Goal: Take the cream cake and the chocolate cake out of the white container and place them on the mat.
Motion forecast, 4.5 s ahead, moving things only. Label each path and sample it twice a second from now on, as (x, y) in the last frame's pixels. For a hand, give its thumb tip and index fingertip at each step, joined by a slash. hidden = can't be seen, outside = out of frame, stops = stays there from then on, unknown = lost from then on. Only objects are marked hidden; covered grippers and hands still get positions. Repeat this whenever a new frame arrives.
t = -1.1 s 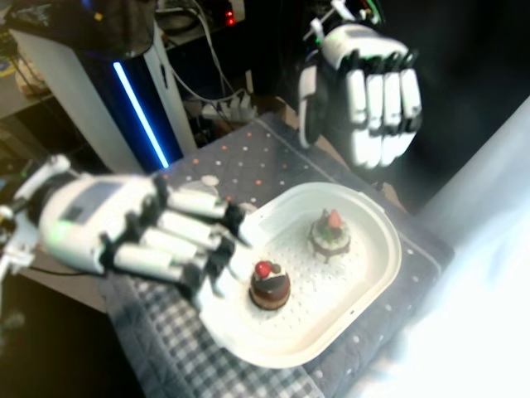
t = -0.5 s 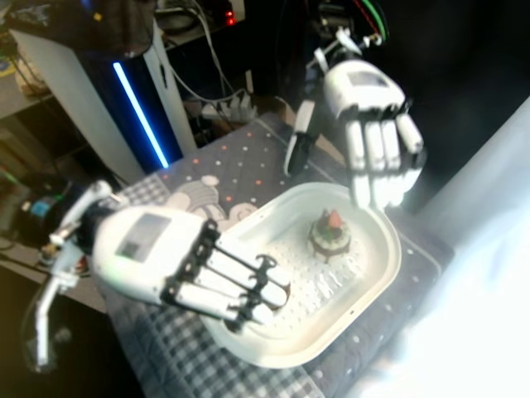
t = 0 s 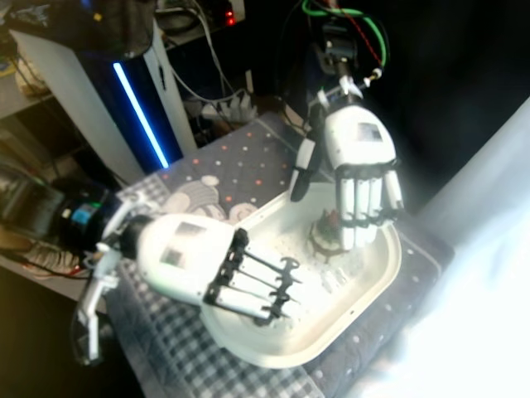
chocolate cake: hidden hidden hidden hidden (238, 241) (212, 222) (181, 210) (176, 209) (185, 206) (190, 204)
cream cake with strawberry: (330, 236) (330, 236) (330, 233) (329, 226) (322, 196) (299, 158) (272, 146) (255, 153) (244, 164) (238, 170)
left robot hand: (244, 261)/(301, 284) (250, 267)/(299, 291) (252, 274)/(290, 291) (250, 273)/(282, 285) (231, 246)/(265, 253) (196, 212)/(226, 215) (167, 198)/(190, 210) (160, 192)/(185, 214) (165, 183)/(193, 215) (168, 177)/(198, 215)
right robot hand: (295, 200)/(347, 248) (298, 210)/(346, 258) (308, 224)/(342, 254) (314, 228)/(342, 245) (308, 198)/(335, 214) (286, 160)/(307, 173) (260, 145)/(276, 160) (246, 144)/(267, 167) (239, 144)/(269, 176) (234, 143)/(271, 182)

